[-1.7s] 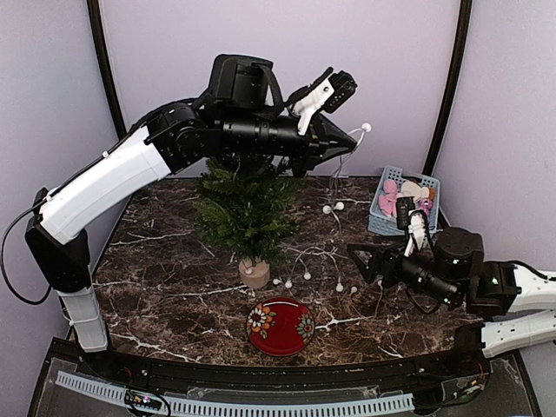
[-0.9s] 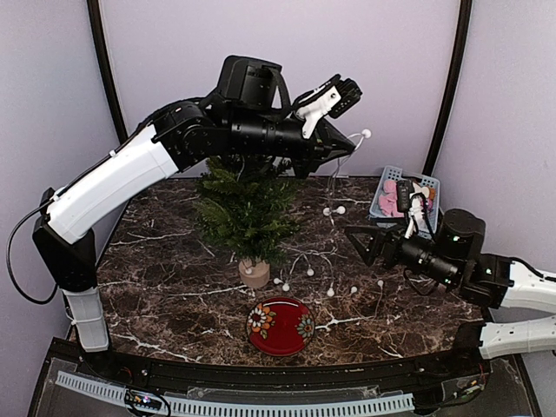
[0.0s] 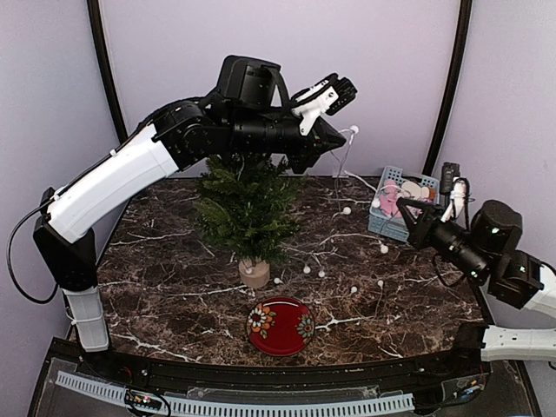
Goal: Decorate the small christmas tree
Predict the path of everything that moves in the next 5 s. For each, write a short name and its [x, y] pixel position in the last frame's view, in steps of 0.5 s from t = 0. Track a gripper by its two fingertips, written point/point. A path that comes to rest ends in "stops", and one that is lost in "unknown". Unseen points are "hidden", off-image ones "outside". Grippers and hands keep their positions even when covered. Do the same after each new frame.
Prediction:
white bulb string lights: [341, 224] [350, 203] [350, 196] [334, 210] [330, 221] [333, 226] stops
robot's left gripper: [342, 141]/[343, 142] [340, 125]/[341, 126] [341, 101]/[341, 102] [338, 106]/[338, 106] [340, 126]/[341, 127] [342, 126]/[342, 126] [343, 130]/[343, 131] stops
robot's right gripper: [397, 201]/[398, 201] [440, 152]/[440, 152] [441, 120]/[441, 120] [364, 195]/[364, 195] [368, 167]/[389, 168] [366, 182]/[386, 187] [342, 215]/[345, 214] [336, 215]/[337, 213] [329, 212]/[329, 211] [346, 188]/[346, 188] [342, 201]/[343, 197]

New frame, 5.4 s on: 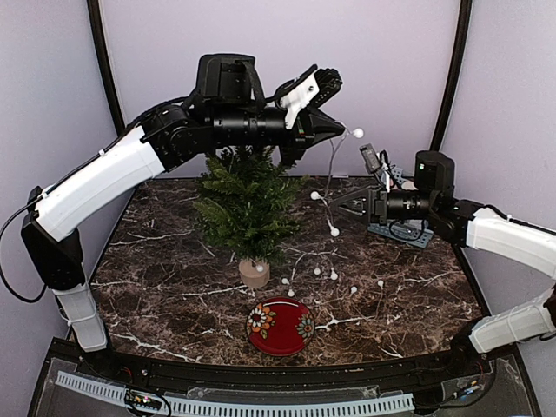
white bulb string lights: [329, 230] [330, 236] [330, 238] [329, 237] [346, 230] [352, 223] [358, 229] [357, 228] [356, 223] stops
robot's left gripper: [342, 130]/[342, 131] [342, 142]/[342, 142] [341, 142]/[341, 143] [342, 143]/[342, 143] [322, 133]/[336, 170] [335, 132]/[351, 152] [358, 165]/[372, 175] [361, 163]/[378, 174] [363, 184]/[375, 192] [371, 178]/[380, 184] [378, 165]/[389, 171]
robot's right gripper: [332, 207]/[334, 203] [343, 168]/[343, 163] [337, 165]/[337, 160] [322, 172]/[321, 168] [368, 128]/[368, 128] [382, 115]/[383, 115] [390, 136]/[390, 136] [384, 121]/[384, 121] [382, 114]/[382, 114] stops

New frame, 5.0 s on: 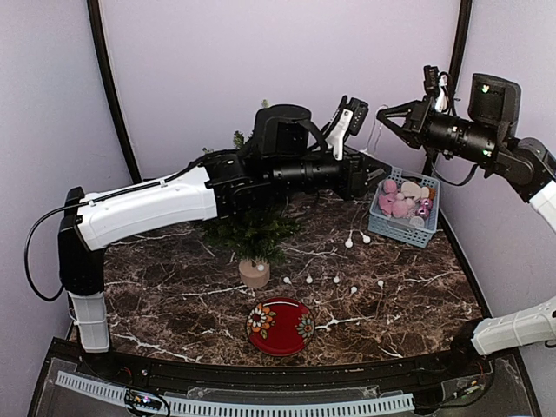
white bulb string lights: [355, 223] [353, 223] [353, 229] [345, 238] [330, 252] [325, 243] [326, 237] [319, 232] [313, 228] [312, 226] [310, 223]
robot's left gripper: [379, 165]/[390, 171] [371, 172]/[384, 179] [378, 175]/[381, 176] [370, 180]/[371, 181] [355, 188]/[356, 188] [348, 168]/[349, 169] [345, 151]/[346, 151] [336, 143]/[337, 143] [328, 137]/[328, 138] [326, 135]/[326, 136] [321, 126]/[322, 126]
robot's right gripper: [378, 115]/[378, 115] [377, 116]/[377, 116] [376, 119]/[376, 119] [384, 151]/[384, 151] [403, 153]/[411, 160] [356, 217]/[367, 218] [347, 223]/[352, 218] [346, 271]/[365, 264] [323, 296]/[344, 279] [313, 289]/[316, 287] [308, 304]/[308, 304]

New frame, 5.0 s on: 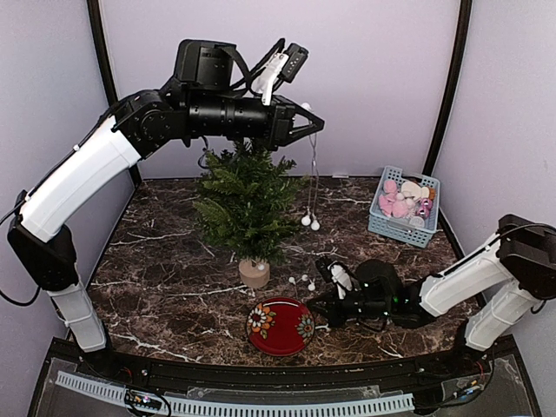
white bulb string lights: [310, 222] [313, 217] [317, 212] [317, 209] [325, 204] [348, 198] [324, 193] [309, 188] [309, 187] [309, 187] [315, 181]
robot's left gripper: [320, 124]/[321, 125] [316, 110]/[316, 110] [330, 96]/[330, 96] [327, 101]/[328, 101] [317, 90]/[317, 90] [331, 75]/[332, 75] [323, 61]/[324, 62] [288, 48]/[289, 48] [275, 62]/[275, 63] [283, 73]/[283, 74] [283, 77]/[283, 77]
robot's right gripper: [308, 304]/[308, 304] [322, 300]/[322, 300] [328, 300]/[328, 300] [309, 307]/[309, 307] [342, 251]/[342, 251] [395, 167]/[395, 167] [339, 165]/[339, 165] [310, 157]/[310, 157] [303, 150]/[303, 150] [301, 146]/[301, 146] [388, 86]/[388, 86]

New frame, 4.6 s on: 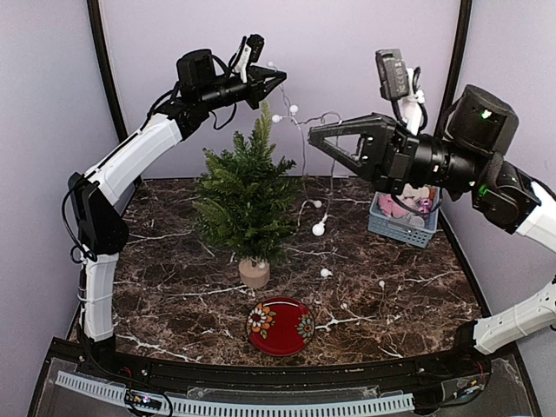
white bulb string lights: [311, 182] [316, 180] [320, 178] [321, 174] [310, 169] [298, 166] [295, 161] [278, 177] [262, 192] [255, 231] [251, 239]
robot's left gripper: [284, 76]/[284, 77] [283, 77]/[283, 77] [278, 76]/[278, 76] [252, 84]/[252, 84] [213, 84]/[213, 84] [215, 86]/[216, 86] [196, 93]/[196, 93] [185, 110]/[186, 110] [176, 116]/[176, 116] [177, 133]/[177, 133] [171, 164]/[176, 165]
robot's right gripper: [312, 136]/[312, 135] [394, 84]/[394, 84] [384, 80]/[384, 80] [347, 101]/[347, 101] [328, 79]/[328, 79] [312, 79]/[312, 79] [305, 26]/[305, 26] [263, 73]/[263, 73] [234, 106]/[234, 106] [220, 180]/[220, 180] [220, 195]/[220, 195]

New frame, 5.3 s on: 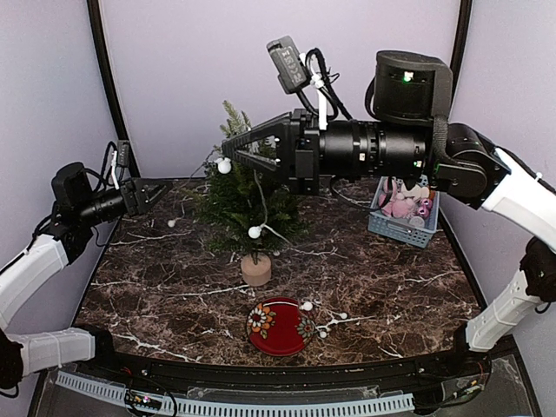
white bulb string lights: [256, 233] [236, 226] [237, 229] [280, 217] [311, 213] [316, 211] [309, 216] [296, 215] [292, 209] [293, 204] [293, 204]
robot's left gripper: [163, 183]/[171, 185] [154, 201]/[165, 200] [155, 205]/[165, 204] [156, 209]/[167, 208] [157, 201]/[169, 201] [175, 160]/[188, 165] [200, 126]/[216, 132] [241, 78]/[261, 83] [282, 98]/[296, 106] [290, 113]/[299, 120] [296, 118]/[303, 124]
robot's right gripper: [223, 149]/[223, 149] [177, 134]/[177, 134] [166, 123]/[166, 123] [269, 106]/[269, 106] [341, 108]/[341, 108] [360, 122]/[360, 122] [341, 133]/[341, 133] [314, 141]/[314, 141] [301, 114]/[301, 114] [299, 106]/[299, 106] [298, 105]/[298, 105]

